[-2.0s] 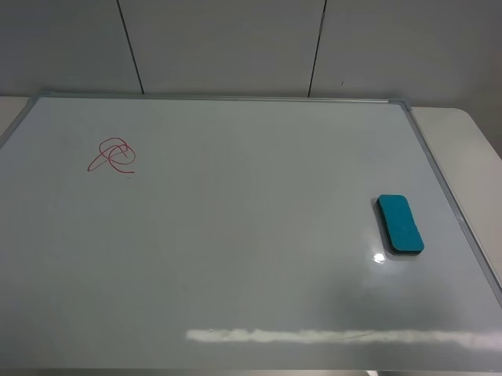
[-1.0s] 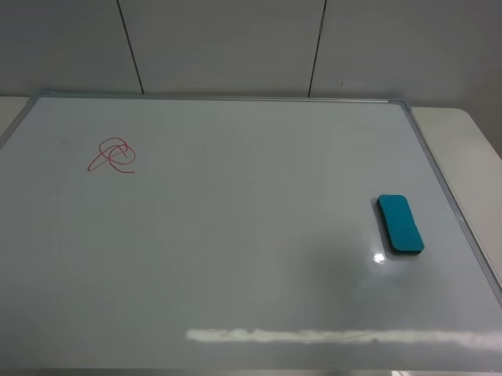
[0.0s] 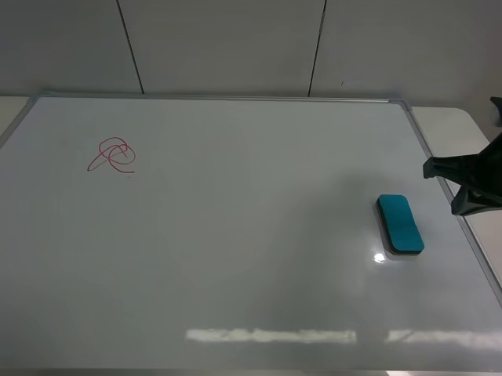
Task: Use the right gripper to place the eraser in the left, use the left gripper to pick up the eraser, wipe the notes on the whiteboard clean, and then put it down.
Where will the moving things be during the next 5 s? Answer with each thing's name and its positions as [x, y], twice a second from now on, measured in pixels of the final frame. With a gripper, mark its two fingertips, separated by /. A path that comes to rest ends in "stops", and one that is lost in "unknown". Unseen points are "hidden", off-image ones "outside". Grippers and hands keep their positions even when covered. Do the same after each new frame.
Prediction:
teal whiteboard eraser: [400, 225] [396, 221] [361, 219] [282, 219] [156, 229] [72, 232] [62, 232] stops
right gripper: [453, 214]/[452, 207] [418, 217]/[417, 211] [365, 219]/[364, 213] [286, 219]/[285, 213] [162, 226]/[158, 221] [77, 228]/[76, 223] [65, 214]/[63, 209] [48, 110]/[47, 104] [99, 37]/[97, 33] [206, 28]/[208, 28] outside

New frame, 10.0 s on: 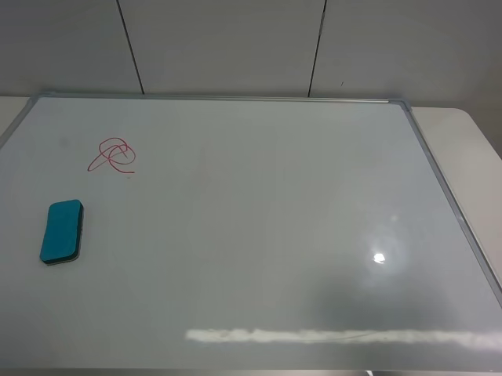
teal whiteboard eraser: [62, 232] [62, 232] [62, 232] [62, 232] [62, 232] [61, 230] [54, 222] [58, 197] [65, 167] [82, 150] [117, 156]
left gripper: outside outside [81, 220]/[7, 227] [93, 227]/[23, 231] [95, 230]/[28, 234] [91, 229]/[29, 234] [75, 220]/[34, 224] [75, 195]/[42, 198] [80, 166]/[50, 167] [96, 149]/[68, 148] [130, 157]/[104, 154]

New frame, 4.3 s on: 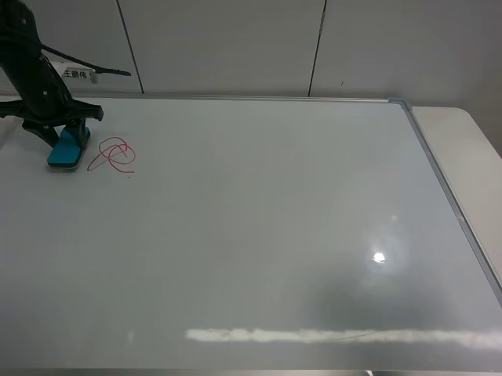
teal whiteboard eraser: [69, 147] [104, 154] [139, 160] [174, 167] [129, 168] [80, 170] [136, 200] [234, 242] [195, 209] [151, 174] [121, 179]
left gripper: [83, 146]/[55, 146] [118, 154]/[91, 152] [152, 162]/[127, 157] [187, 170]/[163, 163] [142, 170]/[116, 167] [94, 169]/[66, 170] [151, 201]/[123, 197] [249, 246]/[222, 233] [210, 212]/[182, 205] [166, 174]/[136, 174] [164, 164]/[111, 164]

